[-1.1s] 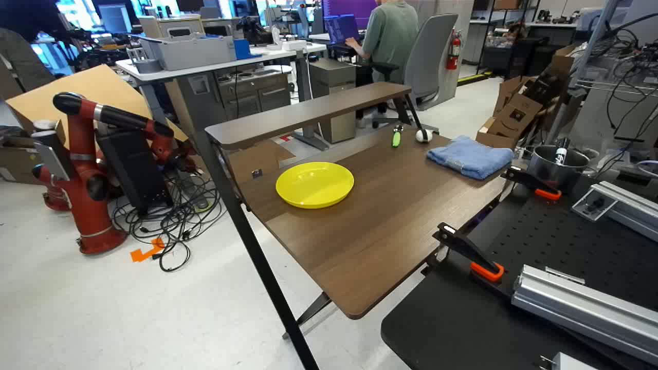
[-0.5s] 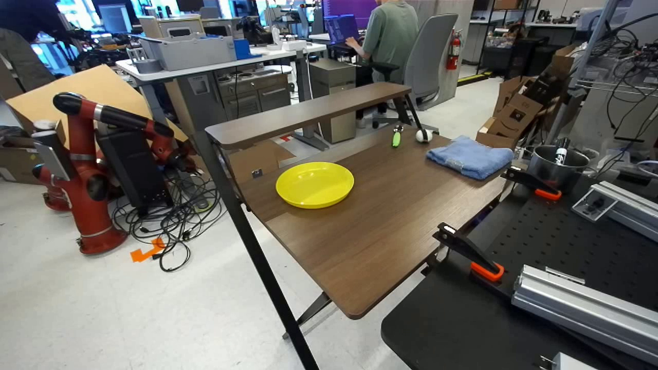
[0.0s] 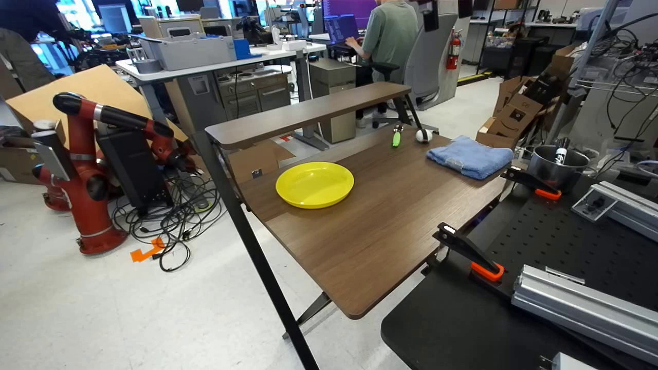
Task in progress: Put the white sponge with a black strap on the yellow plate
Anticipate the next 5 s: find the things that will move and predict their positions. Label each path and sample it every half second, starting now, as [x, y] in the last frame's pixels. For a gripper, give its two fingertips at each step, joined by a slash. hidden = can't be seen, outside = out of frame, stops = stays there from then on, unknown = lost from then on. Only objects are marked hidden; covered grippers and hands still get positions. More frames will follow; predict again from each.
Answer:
white sponge with black strap: [424, 136] [424, 136] [424, 136] [424, 136] [424, 136] [424, 136] [424, 136] [424, 136] [419, 132] [410, 126] [390, 113]
gripper: [465, 17]/[434, 29] [439, 46]/[412, 56] [435, 61]/[409, 68] [440, 79]/[413, 84] [443, 99]/[416, 105] [445, 117]/[418, 123] [441, 127]/[414, 133] [433, 133]/[415, 138] [426, 135]/[420, 136] [420, 129]/[415, 130] [393, 114]/[388, 115]

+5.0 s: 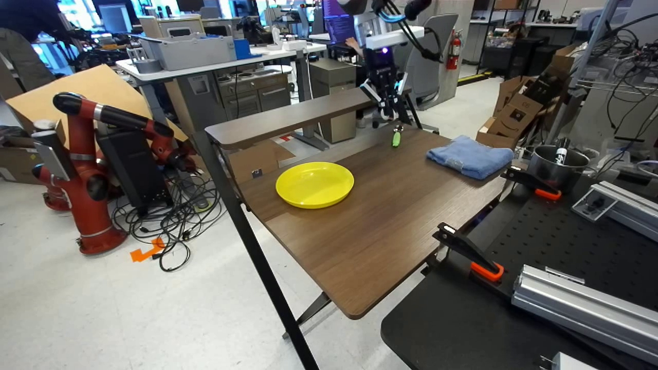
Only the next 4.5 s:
white sponge with black strap: [390, 113] [375, 126] [370, 143] [362, 147] [354, 151] [343, 153] [331, 161] [324, 169] [321, 174] [321, 176]
gripper: [393, 114]/[388, 115] [380, 126]/[376, 128] [375, 142]/[371, 145] [376, 142]/[371, 146] [364, 149]/[360, 152] [348, 152]/[343, 155] [337, 159]/[333, 163] [327, 171]/[323, 174] [333, 163]/[316, 176] [334, 150]/[308, 169]

